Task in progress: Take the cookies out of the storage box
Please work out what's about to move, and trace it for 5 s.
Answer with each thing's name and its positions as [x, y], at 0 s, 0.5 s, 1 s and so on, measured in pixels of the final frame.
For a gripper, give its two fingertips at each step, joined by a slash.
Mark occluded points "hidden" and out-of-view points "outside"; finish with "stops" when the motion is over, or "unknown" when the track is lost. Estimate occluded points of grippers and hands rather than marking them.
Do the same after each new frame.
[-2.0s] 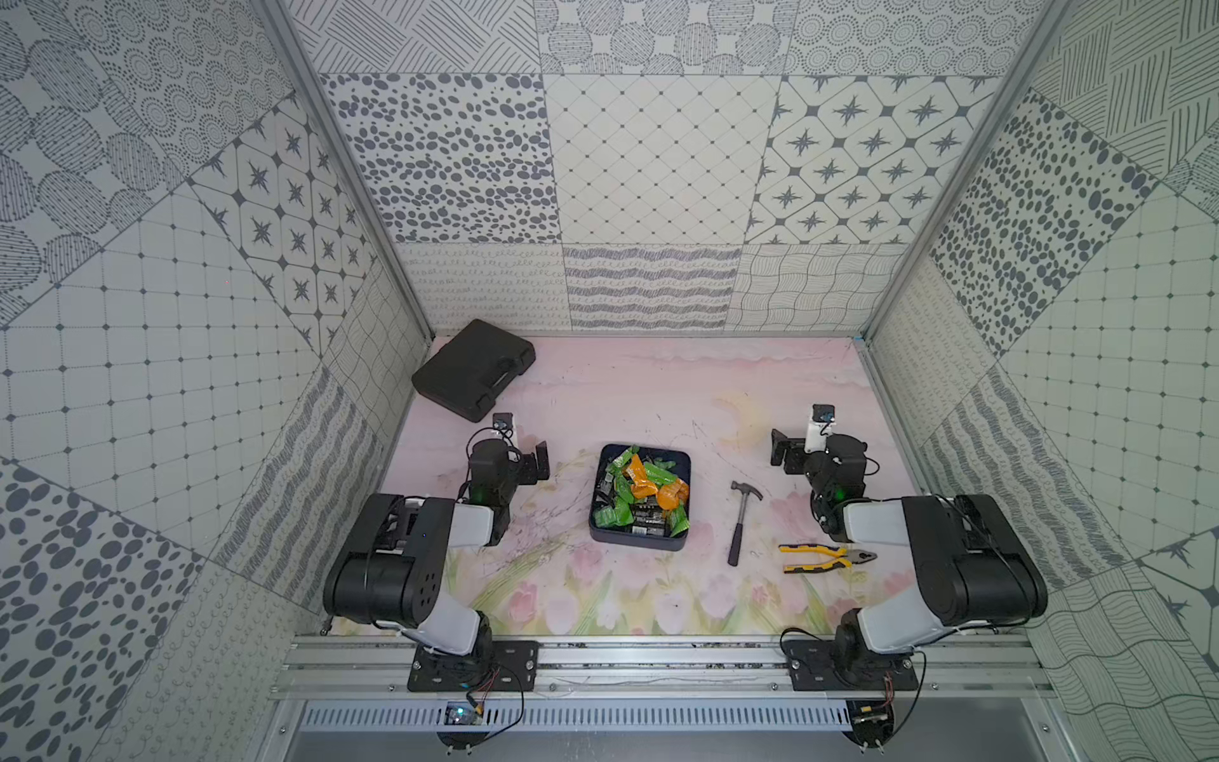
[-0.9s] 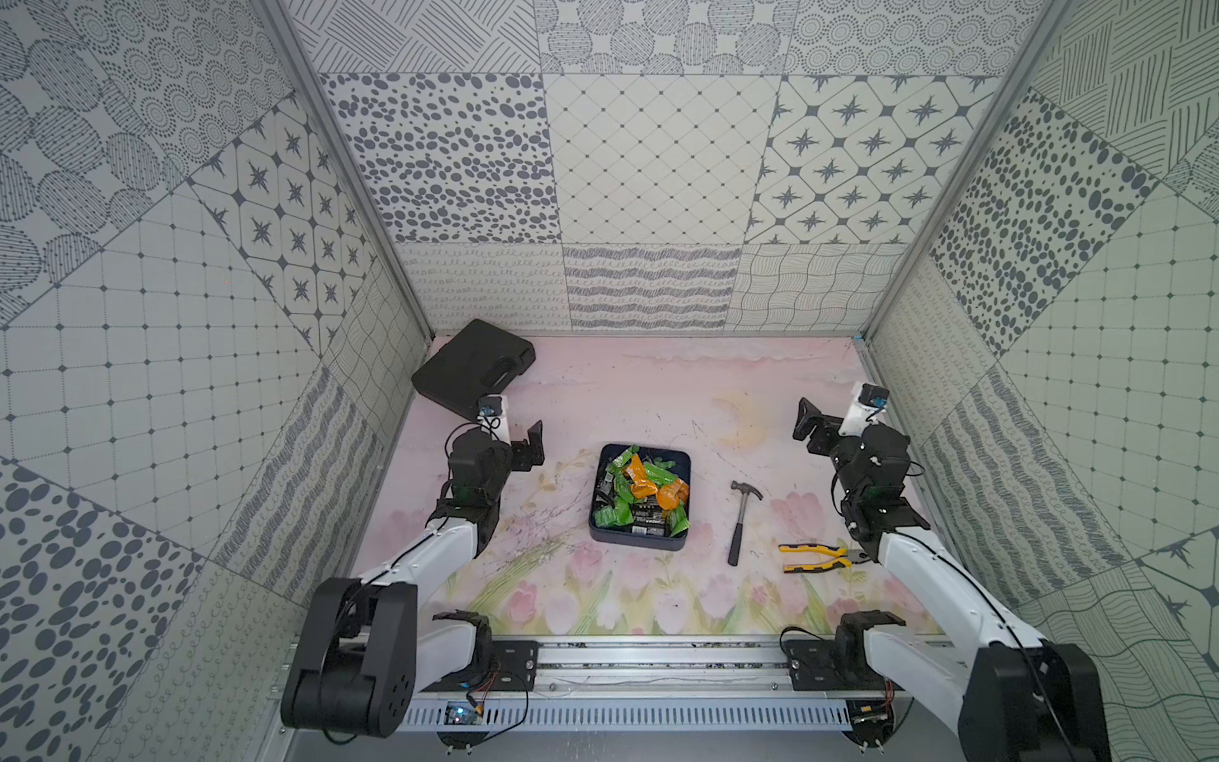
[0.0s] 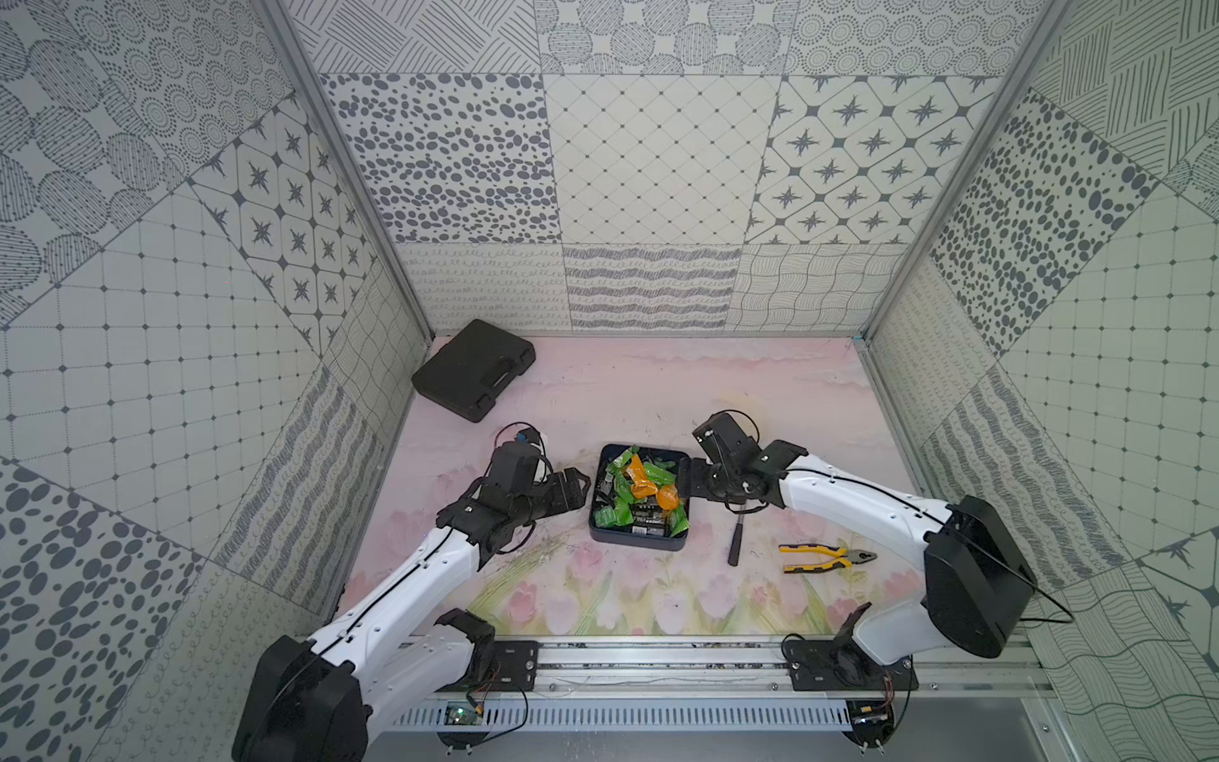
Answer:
dark blue storage box: [640, 495] [640, 495] [644, 493] [648, 481] [652, 469] stops
orange cookie packet: [640, 478] [640, 478] [640, 476] [647, 467] [654, 457] [655, 455] [655, 455] [669, 492] [682, 529] [689, 558] [689, 558]
green cookie packet: [623, 490] [623, 490] [623, 488] [630, 475] [637, 462] stops
black cookie packet: [606, 488] [606, 488] [608, 488] [613, 476] [618, 465] stops
green cookie packet: [659, 474] [659, 474] [657, 471] hidden hidden hidden hidden hidden hidden [667, 446] [667, 446]
black cookie packet: [659, 461] [659, 461] [659, 457] hidden hidden hidden hidden hidden hidden [663, 436] [663, 436]
robot's left gripper: [555, 490]/[588, 481] [554, 502]/[586, 488] [556, 500]/[588, 486] [568, 492]/[600, 478] [569, 500]/[597, 478] [560, 510]/[583, 483] [556, 510]/[577, 483] [552, 507]/[572, 479] [553, 502]/[574, 475] [565, 499]/[588, 477] [585, 497]/[606, 481]
robot's right gripper: [678, 482]/[713, 487] [680, 480]/[693, 483] [687, 474]/[690, 474] [687, 443]/[704, 444] [646, 437]/[673, 422] [631, 447]/[650, 432] [640, 445]/[647, 438] [642, 434]/[645, 432] [670, 518]/[674, 516] [689, 544]/[701, 542] [664, 503]/[696, 493]

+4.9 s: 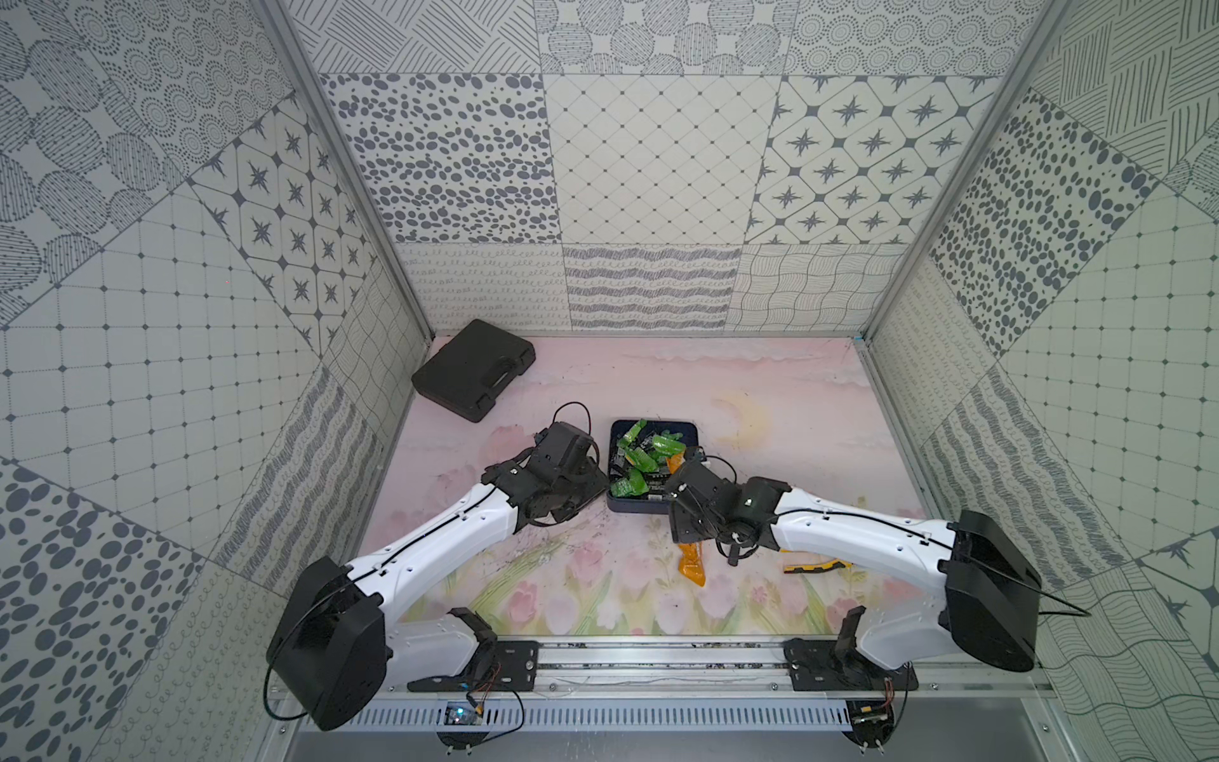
green cookie packet: [638, 459] [638, 459] hidden hidden hidden hidden [646, 540] stops
robot's left gripper: [585, 496]/[607, 480] [569, 510]/[589, 489] [548, 522]/[565, 499] [545, 521]/[561, 497] [534, 518]/[549, 492] [530, 525]/[546, 499] [527, 528]/[543, 502] [535, 502]/[556, 480] [594, 473]/[628, 468] [640, 439]/[668, 449] [632, 432]/[654, 445]
robot's right gripper: [672, 519]/[705, 514] [644, 477]/[665, 453] [630, 470]/[643, 448] [633, 459]/[638, 451] [635, 454]/[641, 447] [642, 549]/[643, 538] [642, 563]/[642, 533] [638, 525]/[659, 489] [700, 475]/[725, 479] stops

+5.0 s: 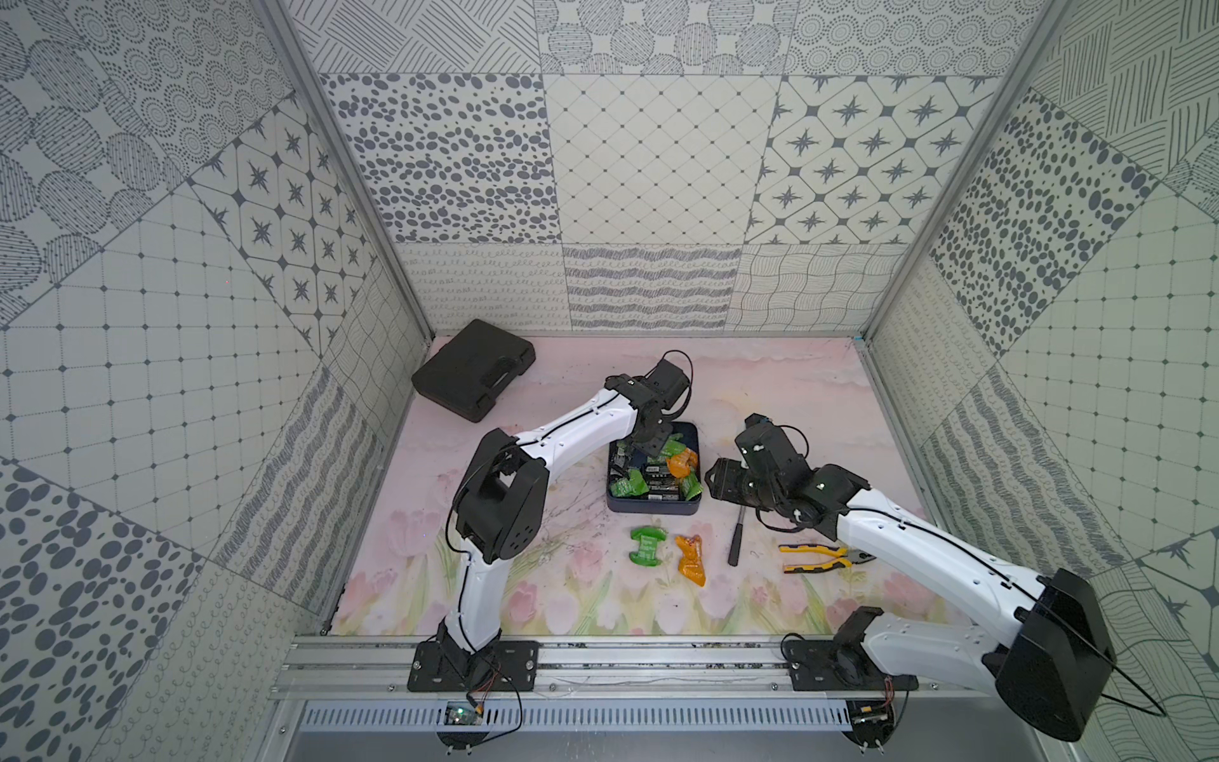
narrow green cookie packet: hidden hidden [630, 439] [621, 461] [602, 519] [598, 561] [609, 558] stops
robot's left gripper: [632, 432]/[654, 445] [631, 429]/[649, 441] [634, 430]/[642, 437] [636, 421]/[643, 426] [595, 480]/[604, 481] [597, 560]/[605, 558] [615, 556]/[623, 553] [596, 528]/[617, 520] [555, 515]/[572, 500] [538, 519]/[551, 501] [534, 516]/[546, 501]
robot's right gripper: [707, 476]/[732, 482] [702, 476]/[727, 481] [703, 476]/[725, 481] [704, 475]/[725, 481] [704, 474]/[725, 479] [702, 481]/[722, 485] [701, 483]/[724, 487] [667, 470]/[693, 454] [616, 483]/[633, 455] [611, 473]/[626, 448] [616, 466]/[626, 452]

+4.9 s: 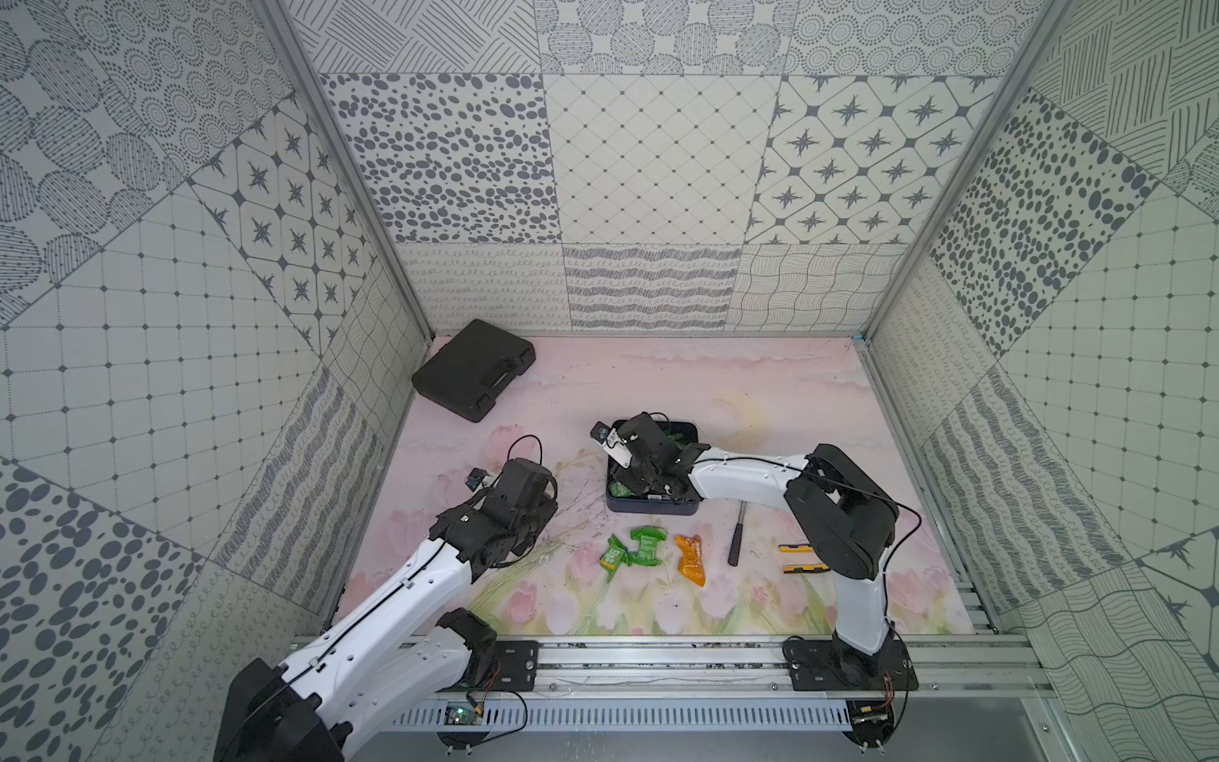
black cookie packet: [619, 463] [621, 463] [624, 504] [600, 539] [591, 545] stops
robot's left gripper: [535, 517]/[546, 501] [534, 516]/[545, 500] [524, 519]/[533, 503] [500, 537]/[508, 520] [494, 547]/[501, 530] [505, 529]/[515, 512] [547, 499]/[561, 486] [575, 495]/[591, 483] [598, 486]/[618, 477] stops
robot's right gripper: [615, 468]/[626, 451] [619, 461]/[626, 451] [612, 463]/[618, 452] [588, 548]/[590, 535] [585, 557]/[588, 529] [569, 557]/[585, 509] [641, 468]/[666, 466] [648, 455]/[675, 454] [648, 442]/[687, 441] [649, 448]/[683, 450] [653, 442]/[671, 443]

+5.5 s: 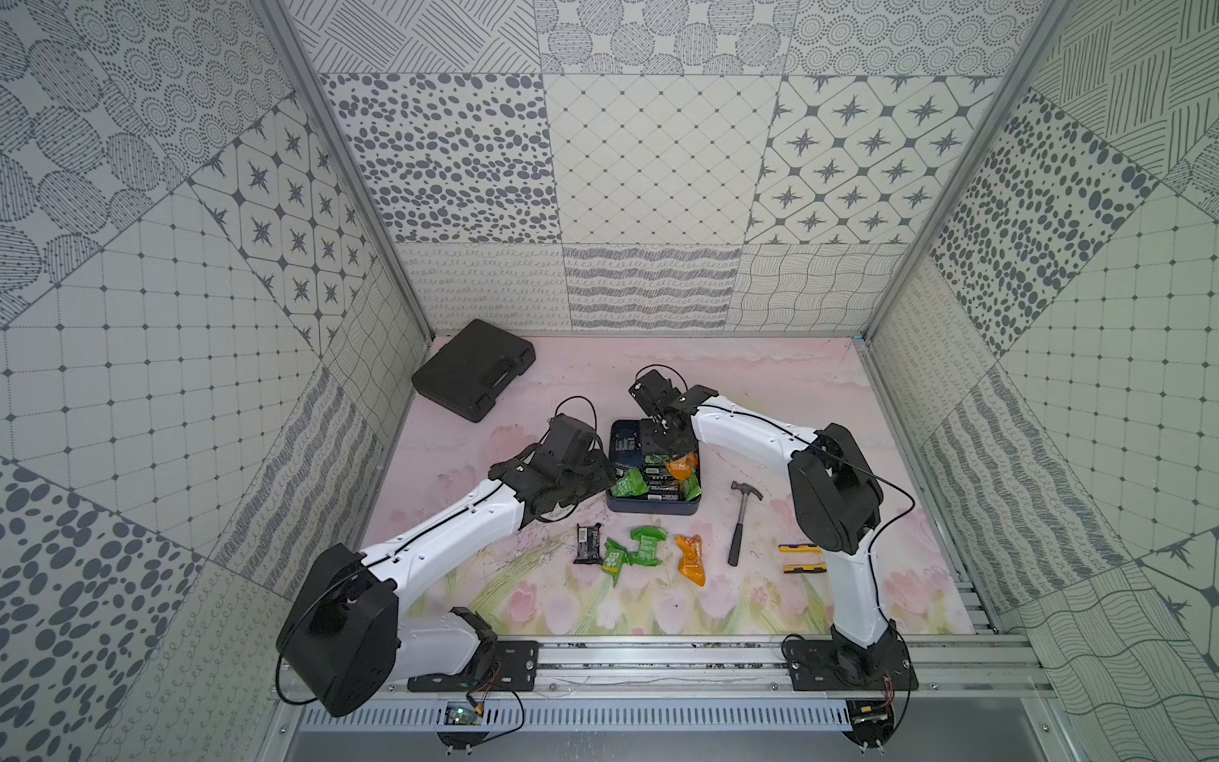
green cookie packet: [667, 446] [659, 448] [655, 448] hidden hidden hidden hidden hidden hidden [570, 511] [570, 511]
robot's left gripper: [595, 479]/[615, 470] [587, 480]/[606, 470] [570, 493]/[587, 481] [569, 493]/[585, 480] [543, 504]/[556, 487] [505, 536]/[514, 515] [489, 558]/[497, 535] [489, 546]/[499, 524] [531, 493]/[553, 478] [578, 475]/[603, 466] [588, 484]/[612, 473]
robot's right gripper: [647, 445]/[669, 445] [637, 449]/[663, 435] [646, 455]/[658, 446] [652, 450]/[653, 450] [648, 434]/[648, 433] [569, 480]/[570, 480] [552, 498]/[555, 493] [555, 501]/[571, 482] [639, 455]/[659, 449] [649, 438]/[669, 434] [646, 432]/[658, 430]

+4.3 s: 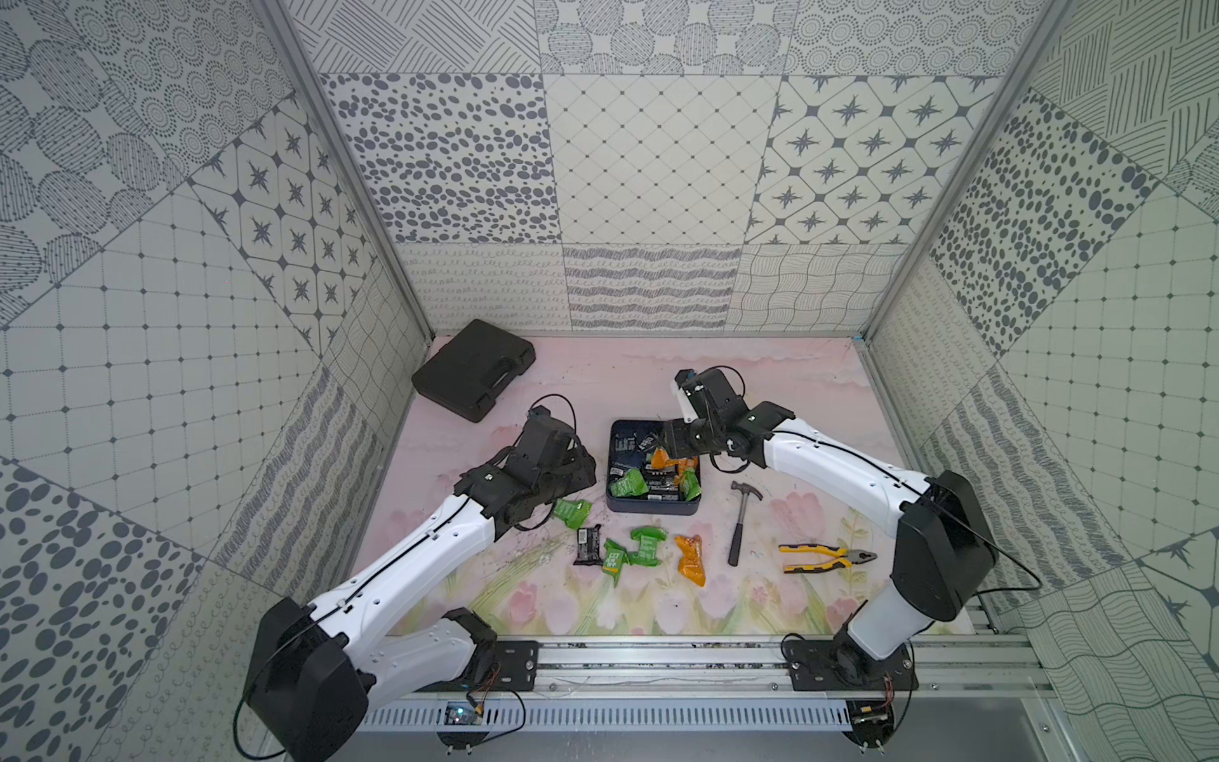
black cookie packet: [653, 440] [653, 440] [653, 440] [655, 438] [666, 430] [676, 421] [654, 432] [610, 457] [576, 475] stops
robot's left gripper: [568, 472]/[593, 463] [584, 482]/[608, 471] [593, 484]/[617, 473] [601, 480]/[618, 472] [608, 477]/[618, 472] [619, 470]/[629, 466] [579, 458]/[593, 449] [515, 508]/[528, 493] [505, 527]/[518, 509] [527, 489]/[547, 474] [607, 452]/[637, 456]
robot's right gripper: [659, 442]/[681, 438] [645, 436]/[662, 433] [649, 432]/[661, 430] [656, 433]/[656, 433] [659, 415]/[660, 415] [687, 405]/[689, 405] [661, 420]/[662, 420] [585, 453]/[587, 452] [577, 462]/[589, 456] [604, 427]/[625, 419] [678, 441]/[699, 439]

